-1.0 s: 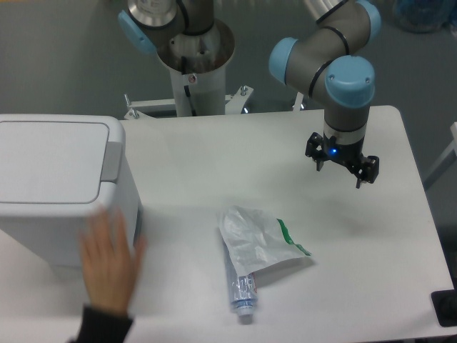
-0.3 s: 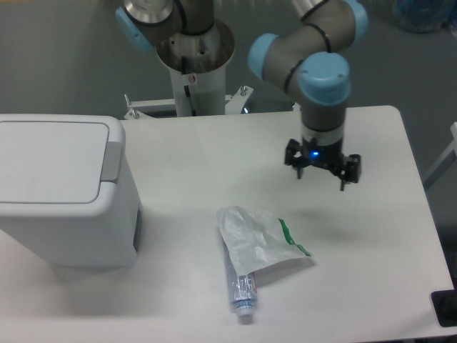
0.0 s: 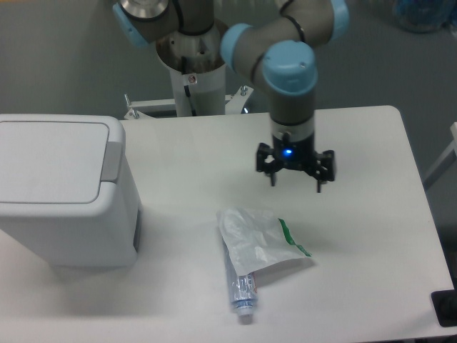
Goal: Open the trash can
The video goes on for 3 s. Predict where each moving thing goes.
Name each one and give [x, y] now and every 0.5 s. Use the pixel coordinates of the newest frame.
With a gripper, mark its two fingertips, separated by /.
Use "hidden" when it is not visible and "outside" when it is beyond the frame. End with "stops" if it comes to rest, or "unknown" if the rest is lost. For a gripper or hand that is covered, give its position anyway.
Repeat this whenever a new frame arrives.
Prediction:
gripper: [317, 187]/[276, 182] [266, 183]/[218, 184] [198, 153]/[145, 147] [177, 160]/[124, 153] [168, 169]/[116, 160] [168, 175]/[118, 167] [169, 171]/[116, 162]

